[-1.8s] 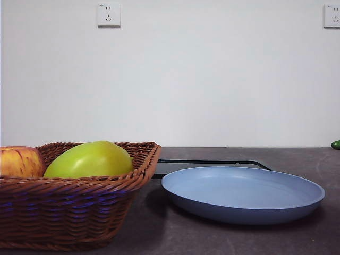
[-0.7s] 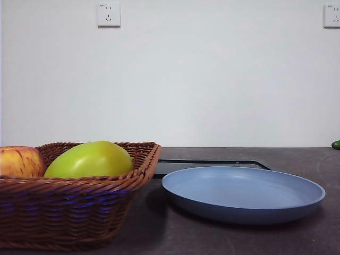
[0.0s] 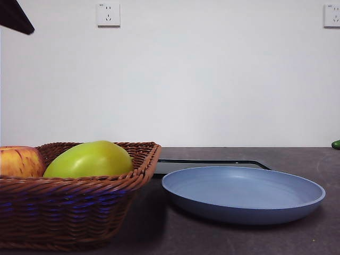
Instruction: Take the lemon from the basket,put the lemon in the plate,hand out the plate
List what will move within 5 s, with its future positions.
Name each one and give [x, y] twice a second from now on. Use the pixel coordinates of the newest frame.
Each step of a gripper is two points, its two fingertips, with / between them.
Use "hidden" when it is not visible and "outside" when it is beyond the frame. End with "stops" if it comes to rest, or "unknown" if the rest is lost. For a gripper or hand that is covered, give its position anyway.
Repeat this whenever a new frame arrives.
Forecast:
blue plate: [243, 195] [243, 195] [243, 195] [244, 193] [253, 130] [255, 116] [260, 110] [266, 116] [266, 117] [262, 115] [249, 130]
yellow-green lemon: hidden hidden hidden hidden hidden hidden hidden [127, 115] [206, 58] [236, 92] [226, 112]
left gripper: [32, 32]/[61, 0] [26, 57]/[57, 27] [24, 58]/[57, 27] [27, 58]/[60, 26] [56, 110]/[96, 84] [71, 139]/[113, 127] [81, 154]/[123, 151] [109, 116]/[146, 105] [186, 66]/[226, 44] [212, 99]/[264, 85] [193, 60]/[240, 41]
right gripper: outside [315, 122]/[339, 134] [289, 181]/[319, 193] [300, 187]/[307, 192] [311, 123]/[317, 128] [313, 110]/[320, 115] [317, 103]/[324, 109] [322, 107]/[329, 113] [325, 112]/[331, 117] [326, 110]/[332, 115] [310, 124]/[316, 129]

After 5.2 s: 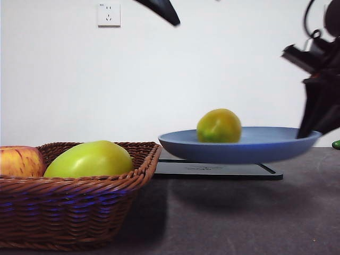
blue plate: [240, 145] [221, 149] [223, 158] [224, 161] stops
yellow-green lemon: [219, 129] [208, 139] [212, 149] stops
left gripper: [178, 24]/[218, 0] [178, 8]/[219, 0] [181, 3]/[222, 0] [169, 7]/[209, 0] [99, 12]/[133, 0] [29, 19]/[58, 0] [11, 5]/[38, 0] outside outside outside outside
right gripper: [299, 139]/[304, 143] [266, 145]/[270, 150] [258, 155]/[273, 164] [283, 71]/[290, 74] outside [310, 37]/[311, 40] [315, 34]/[317, 38] [317, 33]/[318, 37] stops

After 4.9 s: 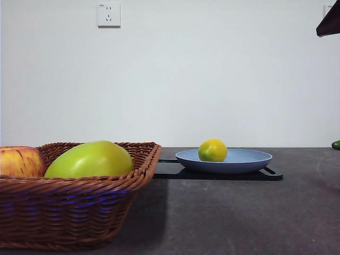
right gripper: [317, 32]/[319, 36] [317, 32]/[319, 36] [322, 27]/[324, 31] outside outside outside outside outside outside outside outside

